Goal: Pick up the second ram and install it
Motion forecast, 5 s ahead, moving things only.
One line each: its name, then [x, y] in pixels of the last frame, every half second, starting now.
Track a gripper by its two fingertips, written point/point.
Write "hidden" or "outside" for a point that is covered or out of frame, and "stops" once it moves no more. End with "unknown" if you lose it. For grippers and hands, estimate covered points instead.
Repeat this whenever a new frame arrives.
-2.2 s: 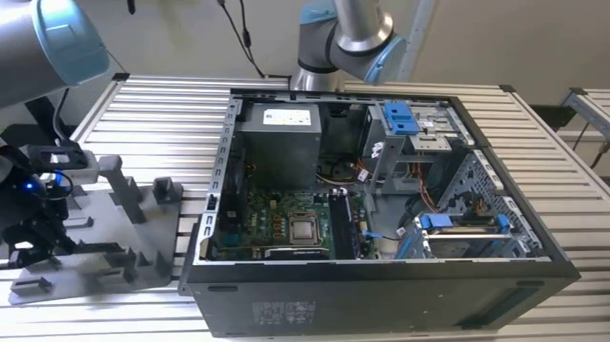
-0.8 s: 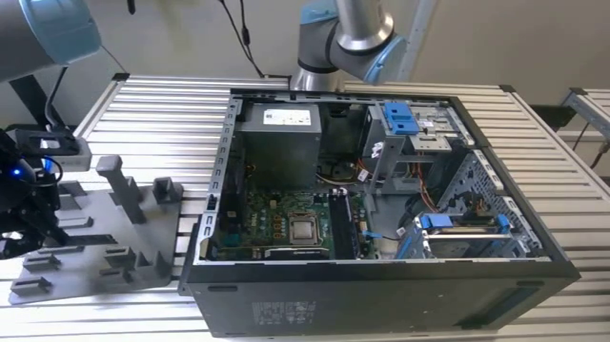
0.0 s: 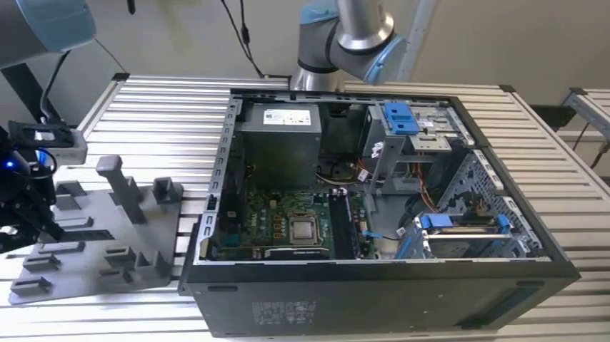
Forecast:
RAM stick: [61, 237] [58, 235] [57, 233] [55, 231] [53, 228] [51, 226] [49, 223] [47, 221] [44, 218] [41, 214] [38, 211]
gripper: [57, 239]/[56, 242] [54, 237]/[53, 240] [53, 235]/[52, 238] [51, 233]/[50, 236] [48, 231]/[47, 234] [46, 229]/[45, 232] [44, 226]/[42, 229] [41, 223]/[39, 226] [38, 220]/[36, 223] [35, 217]/[33, 220] [31, 214]/[30, 217]

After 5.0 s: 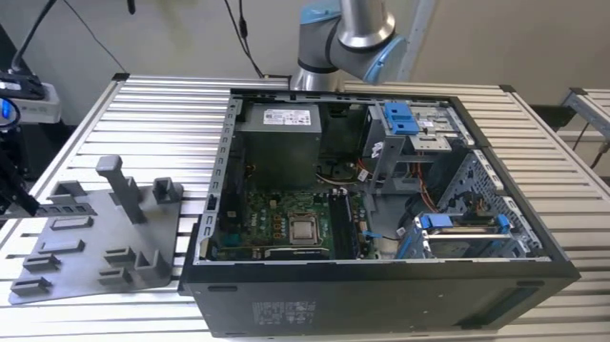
RAM stick: [38, 211] [34, 207] [30, 203] [25, 199] [20, 194] [15, 188] [10, 181] [6, 176] [3, 173] stops
gripper: [31, 214]/[30, 217] [28, 210]/[26, 213] [24, 207]/[22, 209] [20, 203]/[18, 206] [15, 198]/[13, 201] [8, 191]/[7, 194] [2, 184]/outside outside outside stops

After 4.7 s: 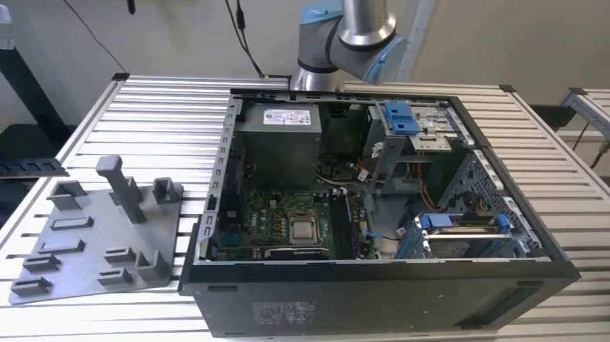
RAM stick: [1, 169] [7, 169] [14, 169] [22, 169] [31, 169] [41, 169] [52, 169] [68, 169] [80, 169] [91, 169] [102, 169]
gripper: outside outside [3, 172]/[2, 175] [13, 172]/[11, 175] [24, 171]/[22, 175] [34, 171]/[33, 174] [46, 171]/[45, 174] [60, 171]/[58, 174] [72, 171]/[71, 174] [84, 171]/[83, 174] [95, 170]/[94, 173]

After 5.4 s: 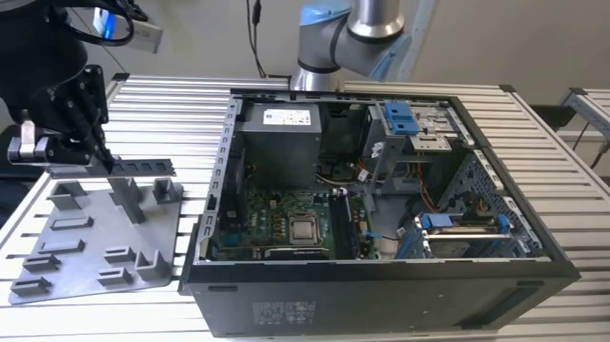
RAM stick: [111, 169] [121, 169] [130, 169] [139, 169] [149, 169] [161, 169] [170, 170] [181, 170] [191, 170] [203, 171] [216, 171]
gripper: [104, 170]/[103, 173] [115, 170]/[114, 173] [124, 170]/[123, 173] [132, 170]/[131, 173] [143, 170]/[143, 173] [158, 170]/[157, 173] [168, 170]/[167, 173] [177, 170]/[176, 173] [187, 170]/[187, 173] [199, 171]/[199, 173] [212, 171]/[212, 173]

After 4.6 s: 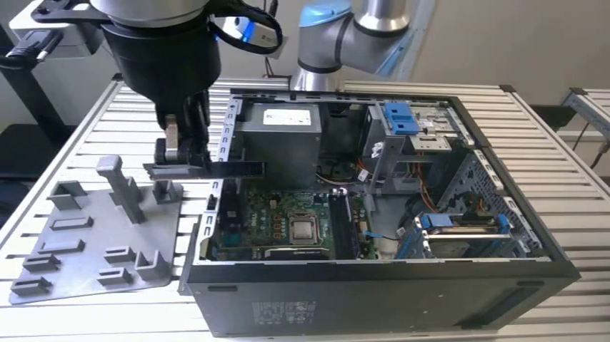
RAM stick: [205, 171] [219, 171] [234, 171] [250, 171] [264, 172] [278, 172] [289, 173] [301, 173] [314, 173] [326, 173] [339, 173]
gripper: [202, 171]/[201, 173] [215, 171]/[215, 173] [231, 171]/[230, 174] [246, 171]/[246, 174] [261, 171]/[261, 174] [275, 171]/[275, 174] [286, 172]/[286, 175] [292, 172]/[292, 175] [304, 172]/[304, 175] [319, 171]/[319, 174] [334, 171]/[334, 174]

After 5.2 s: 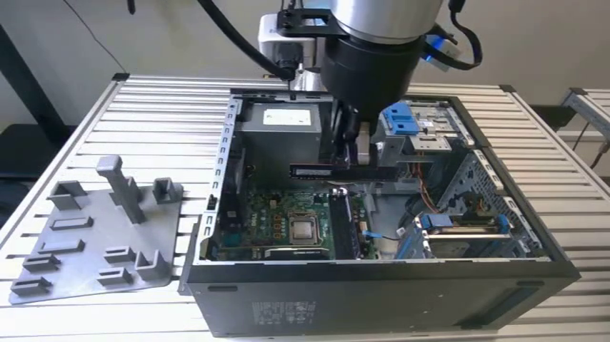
RAM stick: [344, 173] [357, 173] [368, 173] [371, 173] [371, 173] [370, 168] [368, 162] [366, 155] [364, 149] [362, 143] [361, 139]
gripper: [339, 171]/[340, 174] [354, 171]/[355, 173] [364, 171]/[364, 173] [365, 171]/[365, 173] [365, 170]/[365, 173] [364, 166]/[364, 169] [362, 160]/[362, 163] [360, 153]/[360, 156] [358, 146]/[358, 148] [356, 140]/[356, 142] [354, 134]/[355, 136]

